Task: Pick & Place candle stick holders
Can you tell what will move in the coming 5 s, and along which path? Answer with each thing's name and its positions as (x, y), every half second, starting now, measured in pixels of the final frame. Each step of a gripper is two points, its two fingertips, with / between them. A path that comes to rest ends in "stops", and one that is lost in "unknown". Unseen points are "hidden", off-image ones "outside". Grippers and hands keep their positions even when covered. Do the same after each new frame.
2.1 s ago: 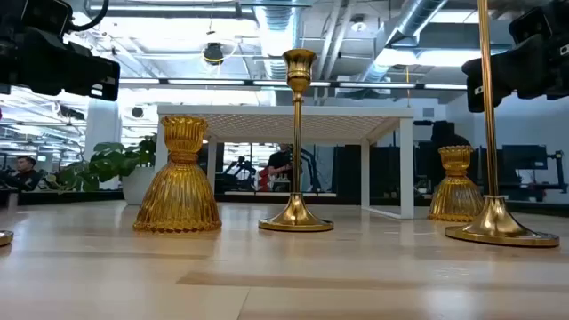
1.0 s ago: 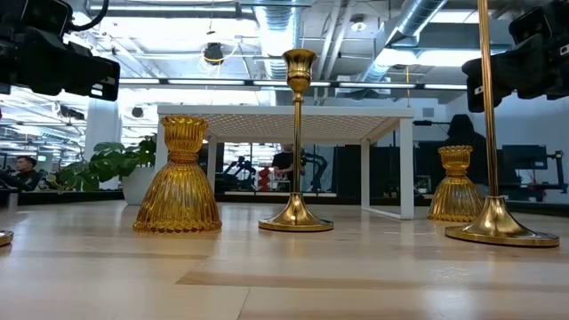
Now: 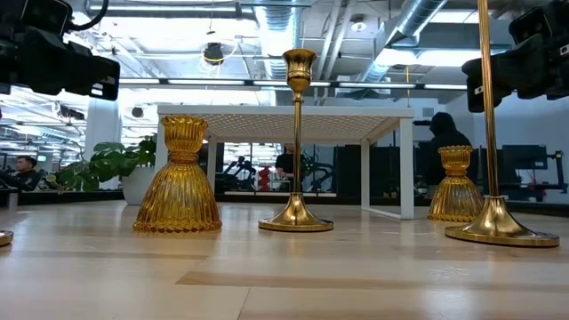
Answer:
tall brass candlestick: (491, 124) (491, 124) (491, 124) (491, 124) (491, 124) (491, 124) (491, 124) (491, 124) (490, 124) (511, 124) (513, 111)
robot's left gripper: (111, 70)/(110, 70) (111, 67)/(110, 67) (112, 65)/(111, 65) (112, 63)/(111, 62) (112, 61)/(112, 61) (113, 60)/(112, 60) stops
robot's right gripper: (465, 68)/(465, 68) (465, 68)/(465, 68) (465, 68)/(465, 68) (465, 67)/(465, 67) (502, 41)/(502, 41) (489, 71)/(489, 71) (510, 57)/(510, 57) (500, 56)/(470, 74) (506, 50)/(458, 77) (496, 64)/(467, 81) (469, 69)/(467, 70)

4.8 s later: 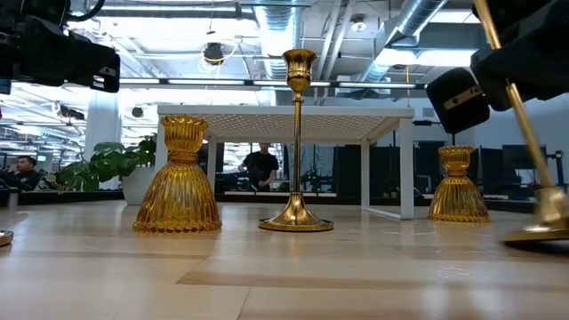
tall brass candlestick: (526, 124) (488, 88) (427, 48) (367, 49) (340, 54) (339, 62) stops
robot's right gripper: (483, 67)/(480, 69) (449, 14)/(448, 15) outside (339, 13)/(339, 14) (324, 58)/(324, 58) (326, 70)/(326, 71) (327, 74)/(327, 76) (335, 53)/(336, 62) (395, 41)/(391, 55) (453, 45)/(441, 62) (451, 46)/(440, 59)

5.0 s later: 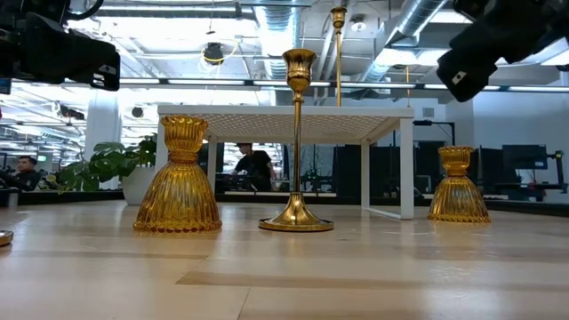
short brass candlestick: (297, 140) (297, 140) (297, 140) (297, 140) (296, 141) (295, 141) (295, 141) (294, 140) (300, 120) (307, 62) (296, 56)
robot's left gripper: (114, 52)/(113, 52) (114, 52)/(113, 52) (114, 52)/(113, 52) (114, 58)/(114, 58) (115, 70)/(114, 70) (116, 68)/(115, 68) (116, 67)/(115, 67) (116, 67)/(115, 67) (117, 60)/(116, 60) (125, 33)/(124, 32) (181, 22)/(171, 12)
robot's right gripper: (451, 46)/(440, 59) (434, 42)/(424, 58) (388, 61)/(382, 78) (310, 104)/(313, 116) (294, 150)/(299, 157) (292, 162)/(298, 167) (281, 156)/(287, 162) (283, 156)/(284, 157) (288, 134)/(288, 134) (297, 69)/(297, 69) (274, 43)/(274, 43)

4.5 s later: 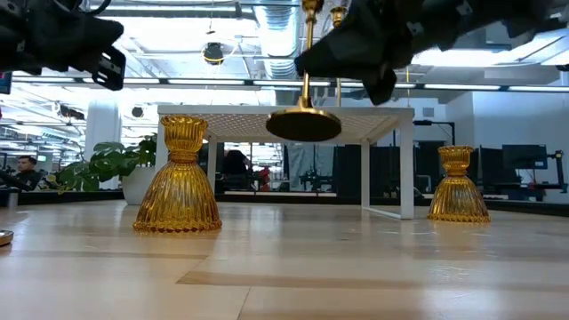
short brass candlestick: (307, 62) (296, 56) (286, 49) (286, 48) (302, 44) (312, 38) (303, 41) (298, 43) (299, 42) (299, 41) (301, 46)
robot's left gripper: (125, 33)/(124, 32) (181, 22)/(171, 12) outside outside outside outside outside outside outside outside outside
robot's right gripper: (297, 69)/(297, 69) (274, 43)/(274, 43) (271, 41)/(271, 41) (272, 39)/(272, 39) (298, 20)/(298, 20) (293, 24)/(293, 24) (287, 31)/(287, 31) (286, 31)/(286, 31) (286, 30)/(286, 31) (286, 27)/(286, 31) outside/(326, 9)

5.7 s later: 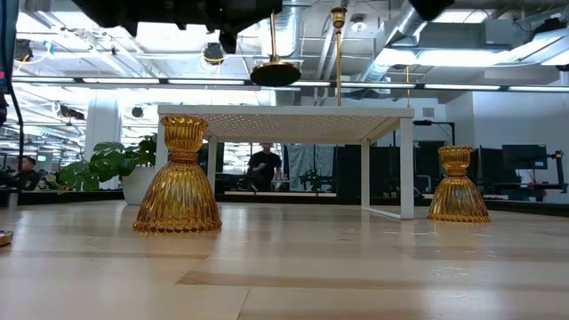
short brass candlestick: (274, 39) (280, 60) (286, 76) (291, 81) stops
robot's left gripper: (277, 2)/(277, 1) (284, 42)/(284, 41) (288, 67)/(289, 66) (293, 75)/(294, 75) (289, 79)/(292, 77) (291, 78)/(296, 72) (294, 76)/(299, 70) (288, 82)/(293, 77) (258, 52)/(258, 45) (180, 1)/(180, 1) (103, 36)/(102, 35)
robot's right gripper: outside (401, 27)/(401, 27) (405, 37)/(405, 37) (405, 38)/(405, 38) (405, 40)/(405, 40) (405, 40)/(405, 40) (405, 40)/(405, 40) (412, 41)/(412, 41) (415, 44)/(415, 44) (412, 37)/(412, 37) (408, 21)/(408, 21)

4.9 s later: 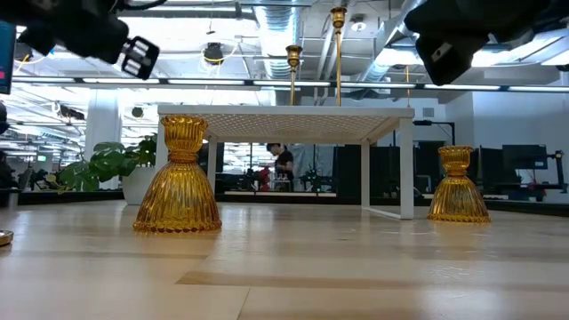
brass candlestick: (4, 237) (4, 237) (4, 237) (4, 237) (4, 237) (4, 237) (4, 237) (3, 238) (41, 193) (100, 109) (100, 85)
robot's left gripper: (116, 29)/(116, 29) (14, 46)/(13, 46) outside (10, 72)/outside (11, 52)/outside outside outside outside (67, 22)/(63, 20) (170, 53)/(169, 52) outside
robot's right gripper: (408, 21)/(408, 21) (409, 27)/(409, 27) (409, 26)/(409, 26) (409, 28)/(409, 28) (410, 27)/(410, 28) (412, 37)/(412, 37) (412, 38)/(412, 38) (414, 43)/(414, 43) (413, 41)/(413, 41) (397, 53)/(397, 53) (398, 54)/(398, 54)

